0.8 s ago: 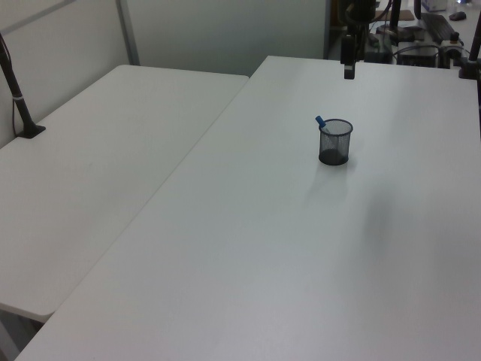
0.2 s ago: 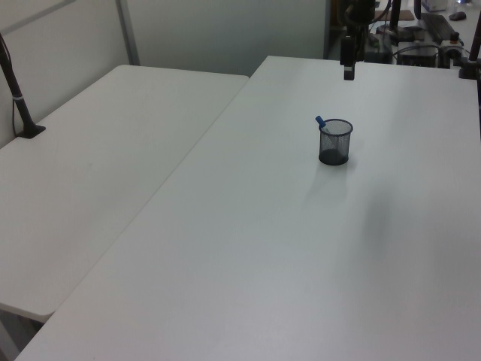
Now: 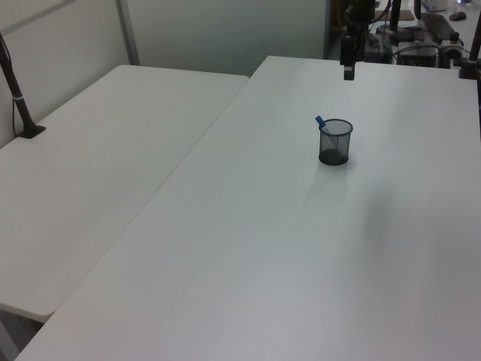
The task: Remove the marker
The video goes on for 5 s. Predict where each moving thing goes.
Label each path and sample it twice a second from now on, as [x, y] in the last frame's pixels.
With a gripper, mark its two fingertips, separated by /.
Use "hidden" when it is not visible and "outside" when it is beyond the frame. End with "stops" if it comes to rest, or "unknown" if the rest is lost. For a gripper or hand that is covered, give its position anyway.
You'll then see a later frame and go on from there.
blue and white marker: [331, 138] [331, 138] [331, 138] [331, 138] [331, 138] [331, 138] [331, 138] [332, 137] [332, 126] [334, 108] [337, 117]
gripper: [359, 61]/[349, 79] [358, 61]/[349, 79] [356, 61]/[347, 79] [356, 64]/[346, 81] [349, 66]/[340, 83] [332, 83]/[323, 98] [322, 106]/[317, 118] [321, 119]/[319, 125] [320, 116]/[318, 120] [322, 80]/[321, 84] [321, 96]/[320, 100]

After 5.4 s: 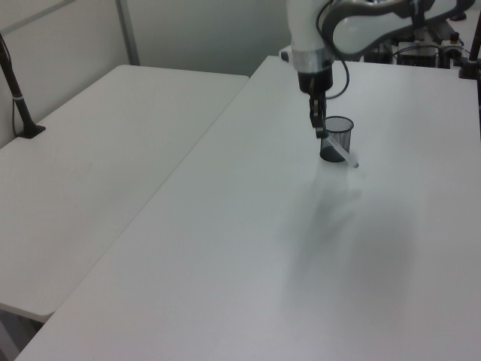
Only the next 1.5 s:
blue and white marker: [338, 148] [340, 177] [335, 185] [334, 187]
gripper: [322, 133]/[321, 137] [323, 162]/[323, 166] [319, 163]/[316, 177] [320, 107]/[315, 126]

